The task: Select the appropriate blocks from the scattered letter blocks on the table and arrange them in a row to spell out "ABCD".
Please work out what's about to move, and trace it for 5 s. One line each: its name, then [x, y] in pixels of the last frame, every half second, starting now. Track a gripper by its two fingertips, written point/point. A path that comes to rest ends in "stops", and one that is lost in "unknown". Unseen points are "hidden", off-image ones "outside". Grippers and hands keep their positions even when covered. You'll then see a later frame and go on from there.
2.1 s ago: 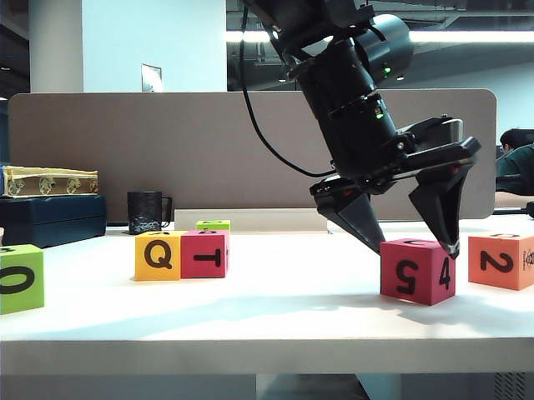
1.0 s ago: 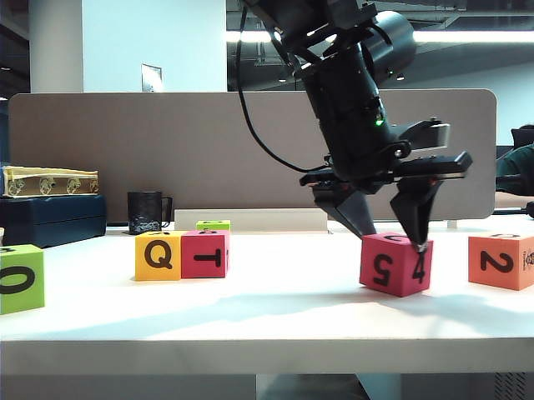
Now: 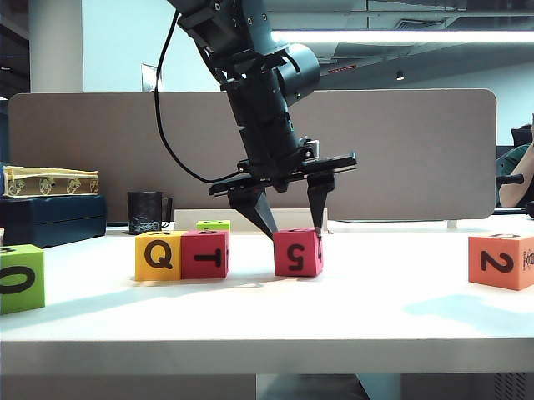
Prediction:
pink block marked 5 and 4: [298, 252] [283, 250] [273, 251] [267, 253] stops
robot's left gripper: [279, 242]/[319, 237] [263, 236]/[304, 230] [248, 238]/[289, 234] [247, 234]/[299, 229] [276, 196]/[322, 194] [365, 189]/[430, 187] [433, 215]/[507, 212] [455, 216]/[530, 211] [466, 250]/outside [464, 246]/outside [476, 258]/[529, 257]

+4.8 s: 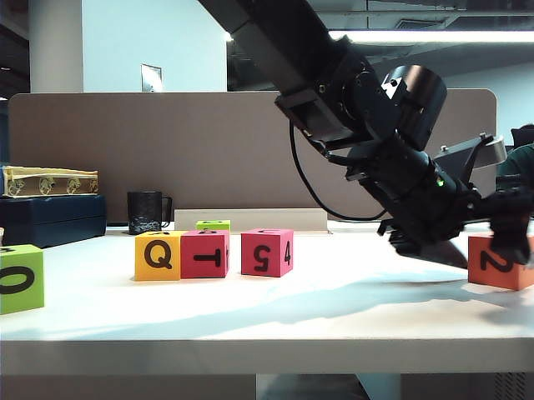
orange block marked 2: [503, 261] [502, 254] [446, 249] [383, 251] [341, 252] [339, 252] [335, 251] stops
robot's left gripper: [467, 264]/outside [477, 253]/[529, 252] [413, 205]/[463, 201] [331, 246]/[376, 239] [315, 264]/[363, 258] [312, 258]/[368, 257] [307, 245]/[357, 247] [310, 250]/[354, 252] [308, 236]/[351, 236] [286, 153]/[328, 149] [204, 61]/[219, 60]
robot's right gripper: outside outside outside outside outside outside outside outside outside outside [478, 34]/[478, 34]

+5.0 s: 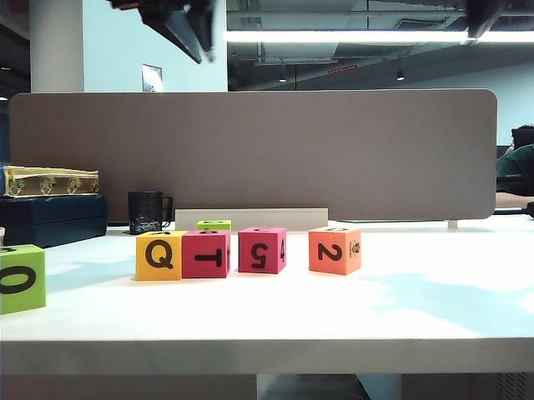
orange block marked 2: [335, 251] [335, 251] [335, 251] [335, 251] [334, 251] [333, 251] [325, 253] stops
robot's left gripper: [202, 61]/[214, 60] [186, 67]/[188, 67] [188, 62]/[191, 62] [187, 62]/[190, 61] [187, 62]/[189, 61] [187, 62]/[189, 61] [187, 62]/[189, 61] [187, 61]/[189, 61] [191, 57]/[193, 57] stops
robot's right gripper: [473, 42]/[473, 42] [393, 160]/[393, 160] [372, 170]/[372, 170] [368, 207]/[368, 207] [351, 233]/[351, 233] [335, 234]/[335, 234] [322, 238]/[322, 238] [307, 211]/[307, 211] [280, 207]/[280, 207] [267, 227]/[267, 227] [261, 229]/[261, 229]

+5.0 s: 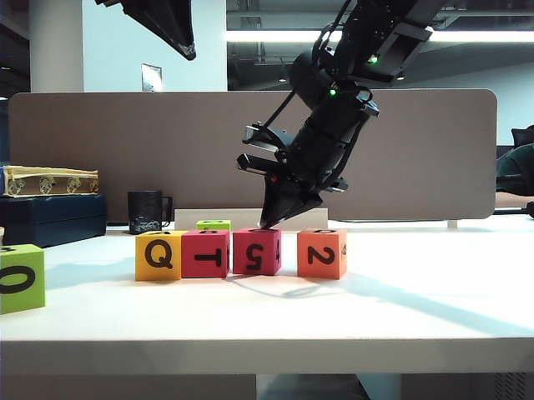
pink block marked 5 and 4: [257, 252] [259, 253] [259, 253] [259, 253] [259, 253] [259, 253] [251, 254] [240, 254] stops
orange block marked 2: [322, 253] [322, 253] [322, 253] [322, 253] [320, 253] [308, 253] [295, 252] [284, 252] stops
robot's left gripper: [191, 57]/[193, 57] [191, 57]/[194, 56] [191, 57]/[194, 56] [192, 56]/[194, 56] [198, 55]/[200, 55] [198, 55]/[200, 55] [198, 55]/[200, 55] [198, 55]/[200, 55] [193, 57]/[195, 56] [148, 28]/[150, 28] [148, 31]/[150, 30]
robot's right gripper: [261, 229]/[261, 229] [264, 218]/[264, 218] [308, 188]/[308, 188] [349, 212]/[349, 212] [359, 240]/[359, 240] [334, 243]/[334, 243] [318, 238]/[318, 238] [306, 233]/[306, 233] [325, 235]/[325, 235] [330, 96]/[330, 96] outside

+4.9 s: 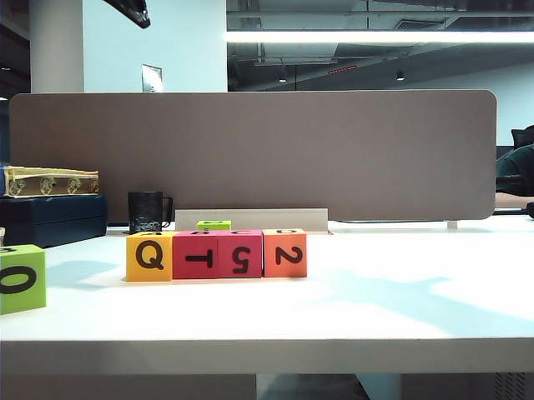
robot's left gripper: [145, 26]/[148, 25] [142, 60]/[144, 59] [76, 57]/[79, 56] outside outside outside outside outside outside outside outside
robot's right gripper: outside outside outside [448, 39]/[448, 39] [506, 82]/[506, 82] [512, 79]/[512, 79] stops

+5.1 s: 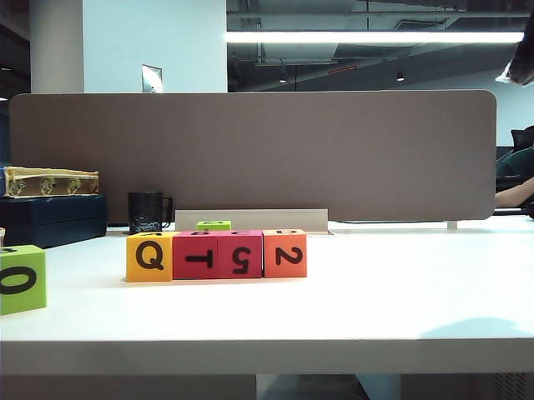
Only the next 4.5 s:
robot's right gripper: [515, 80]/[515, 80] [515, 80]/[515, 80] [515, 80]/[515, 80] [526, 10]/[526, 10] outside outside outside outside stops

